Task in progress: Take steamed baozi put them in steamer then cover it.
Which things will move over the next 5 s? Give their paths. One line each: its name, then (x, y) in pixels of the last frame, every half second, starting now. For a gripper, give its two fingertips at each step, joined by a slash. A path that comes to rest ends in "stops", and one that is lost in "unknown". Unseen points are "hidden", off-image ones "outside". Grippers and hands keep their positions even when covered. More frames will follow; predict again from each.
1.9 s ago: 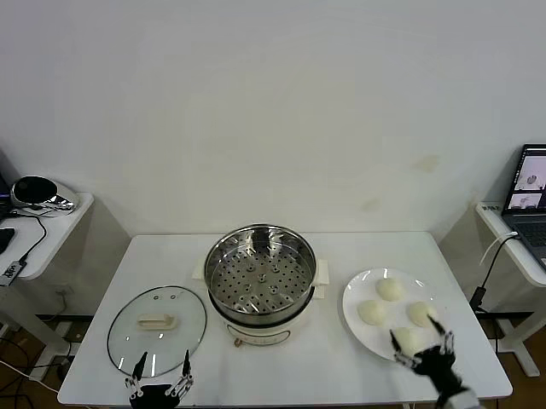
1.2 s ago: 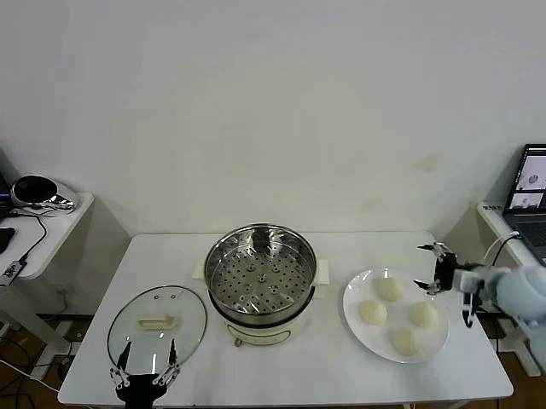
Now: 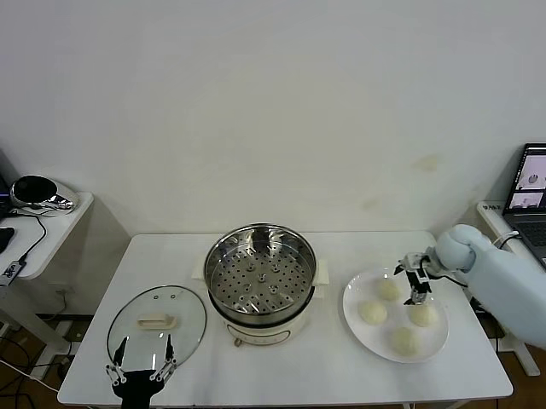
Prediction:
white baozi: (390, 289) (390, 289) (390, 287) (372, 274) (327, 248) (282, 222) (265, 243) (259, 251) stops
robot's left gripper: (127, 340)/(170, 337) (126, 340)/(169, 337) (125, 341)/(169, 338) (126, 340)/(169, 337) (126, 340)/(168, 334) (119, 336)/(162, 329) (115, 334)/(158, 326) (115, 333)/(158, 325) (114, 328)/(158, 320) stops
robot's right gripper: (395, 276)/(404, 304) (389, 277)/(398, 304) (390, 280)/(396, 299) (388, 258)/(394, 275) (335, 205)/(343, 223) (269, 221)/(284, 236) (258, 242)/(275, 251) (245, 247)/(272, 257) (276, 218)/(303, 237) (360, 240)/(379, 270) (381, 279)/(394, 311)

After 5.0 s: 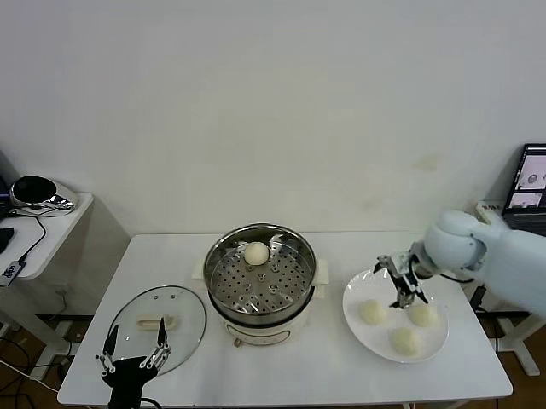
white baozi: (372, 312) (372, 312) (372, 312) (373, 310) (376, 304) (334, 277) (291, 250) (251, 245) (236, 263) (228, 274) (228, 274)
robot's left gripper: (117, 327)/(162, 321) (117, 327)/(161, 321) (115, 327)/(159, 320) (117, 329)/(161, 321) (117, 328)/(161, 321) (120, 322)/(165, 316) (118, 317)/(162, 310) (116, 316)/(160, 309) (116, 316)/(160, 309) (118, 315)/(162, 307) (122, 315)/(166, 308)
robot's right gripper: (381, 279)/(394, 311) (382, 294)/(393, 326) (371, 294)/(381, 324) (370, 300)/(377, 324) (378, 295)/(384, 314) (366, 247)/(372, 267) (298, 216)/(303, 237) (251, 240)/(255, 260) (233, 260)/(236, 280) (236, 251)/(241, 281) (304, 233)/(314, 264)

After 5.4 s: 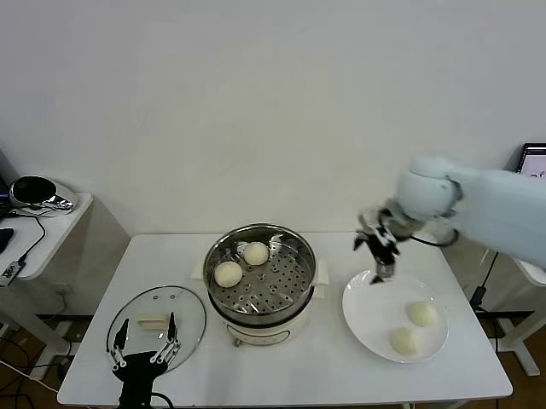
white baozi: (405, 341) (405, 341) (405, 341) (405, 341) (405, 341) (408, 320) (363, 265) (302, 239) (264, 268) (258, 290) (259, 296)
robot's left gripper: (128, 321)/(172, 315) (128, 329)/(173, 324) (128, 333)/(172, 327) (124, 332)/(169, 326) (124, 332)/(168, 326) (124, 330)/(168, 323) (124, 326)/(169, 320) (116, 322)/(161, 315) stops
robot's right gripper: (366, 256)/(379, 289) (407, 302)/(422, 336) (412, 320)/(428, 354) (405, 325)/(420, 357) (406, 332)/(416, 354) (407, 309)/(414, 328) (382, 239)/(388, 258) (298, 231)/(311, 249) (257, 264)/(276, 273) (251, 287)/(271, 293) (250, 283)/(283, 291)

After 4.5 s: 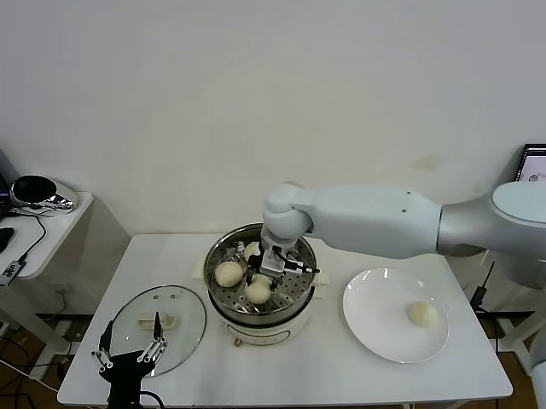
white baozi: (422, 314) (422, 314) (422, 314) (422, 314) (422, 314) (422, 314) (422, 314) (423, 312) (410, 287) (356, 254) (285, 235)
robot's left gripper: (112, 323)/(157, 314) (113, 323)/(158, 314) (118, 319)/(163, 312) (127, 322)/(172, 316) (128, 325)/(173, 319) (126, 326)/(170, 321) (125, 326)/(170, 321) (125, 328)/(169, 322) (126, 325)/(171, 320) stops
robot's right gripper: (251, 287)/(271, 293) (250, 283)/(283, 291) (300, 247)/(330, 268) (388, 259)/(407, 290) (432, 289)/(446, 321) (432, 296)/(442, 327) (425, 300)/(434, 330) (425, 305)/(431, 326) (421, 287)/(426, 306) (363, 229)/(367, 250) (292, 225)/(295, 246)

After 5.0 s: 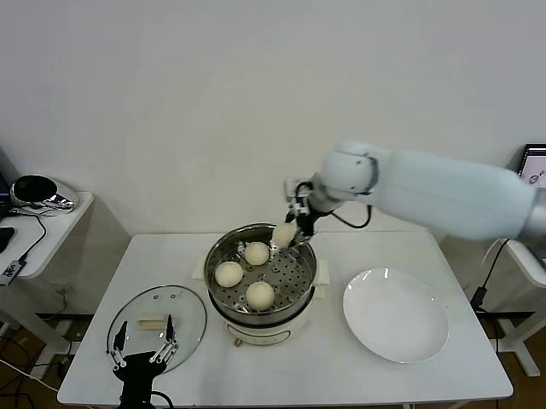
white baozi: (285, 235) (278, 261) (287, 268) stops
glass lid with cream handle: (157, 331) (157, 331) (157, 331) (157, 331) (157, 331) (157, 331) (157, 331) (157, 331) (157, 331) (145, 319) (134, 307)
robot's left gripper: (127, 323)/(171, 317) (127, 322)/(171, 315) (127, 323)/(171, 316) (127, 322)/(170, 315) (126, 323)/(169, 317) (113, 327)/(156, 325) (107, 317)/(136, 334) (142, 304)/(151, 326) (150, 290)/(155, 311) (153, 293)/(156, 304) (148, 293)/(149, 295)
robot's right gripper: (292, 225)/(295, 246) (284, 251)/(286, 272) (290, 259)/(292, 280) (294, 243)/(295, 275) (294, 227)/(285, 260) (328, 206)/(303, 232) (425, 234)/(390, 243) (477, 280)/(437, 280) (489, 301)/(448, 299) stops

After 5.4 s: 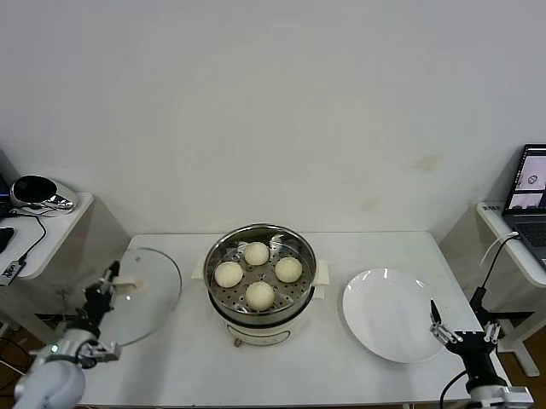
glass lid with cream handle: (125, 297) (142, 267) (199, 262) (242, 266) (258, 267) stops
robot's left gripper: (125, 270)/(126, 272) (122, 226)/(124, 228) (183, 222)/(185, 224) (240, 226)/(241, 229) (256, 228)/(257, 231) (260, 231)/(260, 234) (261, 231)/(261, 236) (253, 222)/(257, 243) (239, 232)/(254, 260) (175, 282)/(216, 297) (144, 335)/(187, 336)
robot's right gripper: (481, 303)/(440, 302) (468, 303)/(427, 303) (456, 302)/(415, 302) (449, 304)/(408, 305) (446, 306)/(405, 308) (443, 307)/(403, 310) (440, 308)/(400, 311) (437, 309)/(397, 312) (436, 310)/(396, 314) (413, 311)/(375, 317) (402, 325)/(365, 332)

